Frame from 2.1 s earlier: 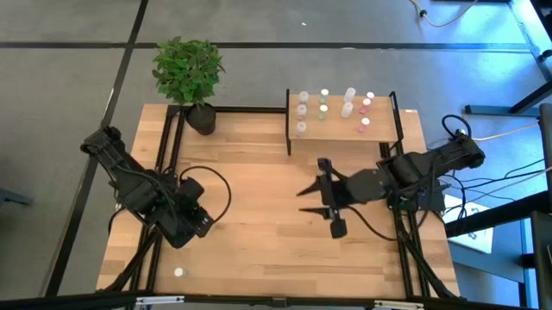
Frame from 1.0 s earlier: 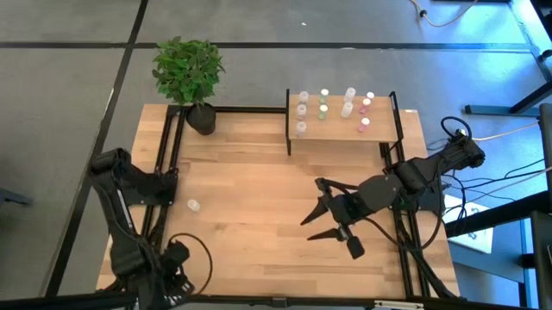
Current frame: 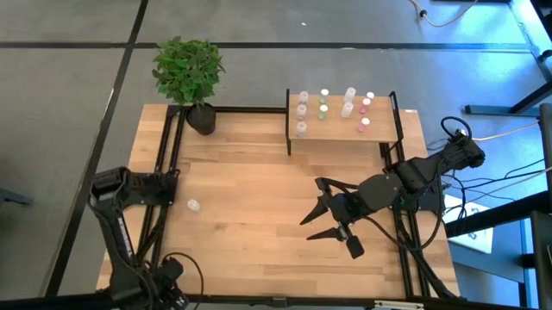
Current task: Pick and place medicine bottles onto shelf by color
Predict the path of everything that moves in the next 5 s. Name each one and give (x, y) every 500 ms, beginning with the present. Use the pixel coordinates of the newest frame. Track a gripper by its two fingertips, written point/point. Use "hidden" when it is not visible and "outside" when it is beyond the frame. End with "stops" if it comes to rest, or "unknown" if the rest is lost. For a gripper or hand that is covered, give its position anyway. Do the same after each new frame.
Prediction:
robot's left gripper: (167, 284)/(175, 292) (177, 279)/(186, 286) (176, 270)/(185, 277) (180, 268)/(190, 274) (182, 264)/(190, 269) (185, 265)/(189, 268) (202, 260)/(205, 264) (248, 224)/(249, 229) (283, 205)/(282, 210) (294, 208)/(293, 213) (294, 209)/(294, 214)
robot's right gripper: (307, 239)/(301, 225) (307, 239)/(301, 225) (307, 239)/(301, 225) (307, 239)/(301, 225) (307, 239)/(301, 225) (307, 239)/(301, 225) (313, 236)/(307, 222) (319, 228)/(314, 214) (330, 210)/(326, 196) (333, 184)/(333, 171) (332, 184)/(333, 171)

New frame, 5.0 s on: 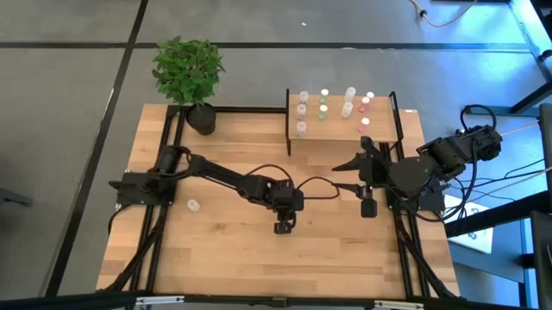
robot's left gripper: (294, 209)/(294, 214) (294, 207)/(294, 212) (288, 208)/(289, 212) (286, 207)/(287, 214) (286, 204)/(287, 218) (289, 199)/(289, 214) (288, 199)/(289, 216) (266, 194)/(270, 212) (250, 196)/(259, 213) (238, 197)/(248, 214) (235, 194)/(245, 212)
robot's right gripper: (332, 184)/(333, 171) (332, 184)/(333, 171) (332, 185)/(333, 171) (332, 185)/(333, 172) (332, 185)/(333, 172) (332, 185)/(333, 172) (332, 185)/(333, 172) (331, 185)/(332, 171) (328, 194)/(327, 180) (309, 214)/(304, 202) (294, 212)/(290, 200)

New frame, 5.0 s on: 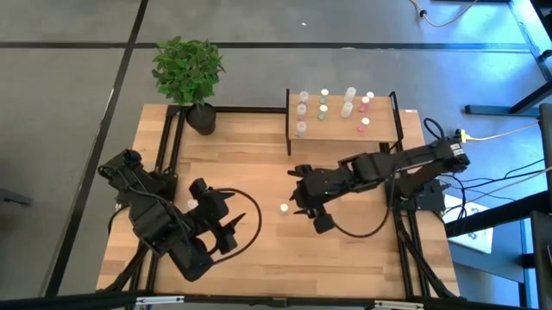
robot's left gripper: (235, 194)/(245, 212) (235, 194)/(245, 212) (235, 194)/(245, 213) (235, 194)/(245, 212) (235, 194)/(245, 212) (235, 194)/(245, 213) (235, 194)/(245, 213) (235, 194)/(245, 213) (235, 193)/(245, 212) (239, 181)/(250, 199) (241, 176)/(252, 193)
robot's right gripper: (294, 212)/(290, 200) (290, 218)/(284, 203) (288, 220)/(282, 207) (287, 215)/(280, 203) (287, 216)/(280, 204) (288, 216)/(281, 205) (286, 215)/(281, 207) (285, 214)/(282, 208) (288, 207)/(287, 200) (300, 175)/(302, 168) (320, 137)/(323, 131)

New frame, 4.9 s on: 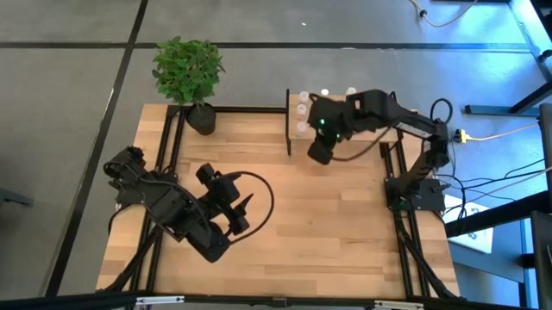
robot's right gripper: (316, 142)/(319, 136) (320, 133)/(324, 127) (319, 135)/(322, 131) (318, 133)/(322, 128) (317, 133)/(321, 128) (317, 132)/(322, 127) (317, 133)/(323, 126) (316, 134)/(324, 125) (315, 132)/(323, 123) (314, 126)/(322, 117) (313, 113)/(322, 103)

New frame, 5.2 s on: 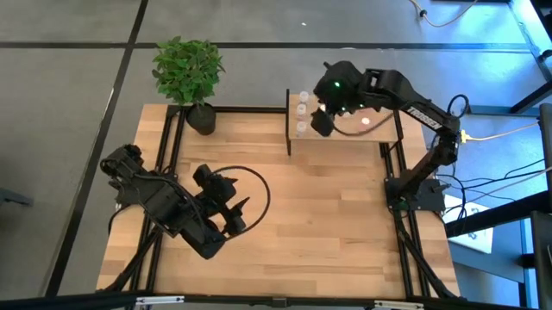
robot's left gripper: (238, 180)/(249, 197) (227, 194)/(238, 208) (195, 192)/(209, 201) (186, 197)/(201, 203) (182, 199)/(197, 204) (185, 200)/(199, 204) (189, 203)/(201, 207) (193, 204)/(200, 206) (216, 204)/(221, 208) (246, 197)/(251, 202) (280, 199)/(283, 206)
robot's right gripper: (311, 115)/(319, 102) (304, 156)/(304, 139) (306, 195)/(301, 175) (305, 199)/(299, 178) (305, 199)/(299, 178) (305, 199)/(299, 178) (305, 199)/(299, 178) (305, 199)/(299, 178) (307, 196)/(303, 176) (313, 179)/(315, 161) (325, 175)/(328, 157)

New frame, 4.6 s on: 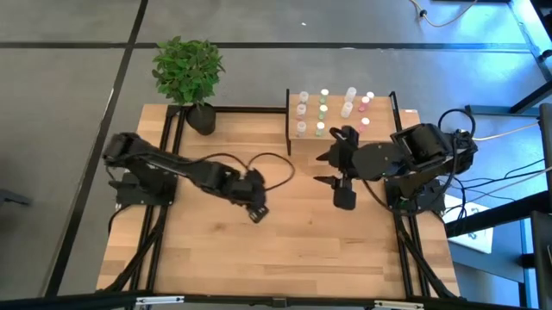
robot's left gripper: (255, 198)/(259, 203) (282, 201)/(285, 208) (277, 205)/(279, 211) (276, 205)/(279, 211) (276, 206)/(280, 213) (275, 201)/(281, 215) (281, 200)/(287, 216) (258, 194)/(266, 211) (241, 188)/(252, 205) (233, 185)/(244, 203) (220, 180)/(230, 199)
robot's right gripper: (314, 178)/(317, 160) (325, 176)/(328, 159) (326, 176)/(328, 159) (325, 176)/(327, 159) (325, 176)/(327, 159) (325, 176)/(327, 159) (325, 176)/(327, 159) (323, 176)/(326, 159) (319, 178)/(321, 160) (298, 205)/(296, 187) (284, 219)/(279, 204)

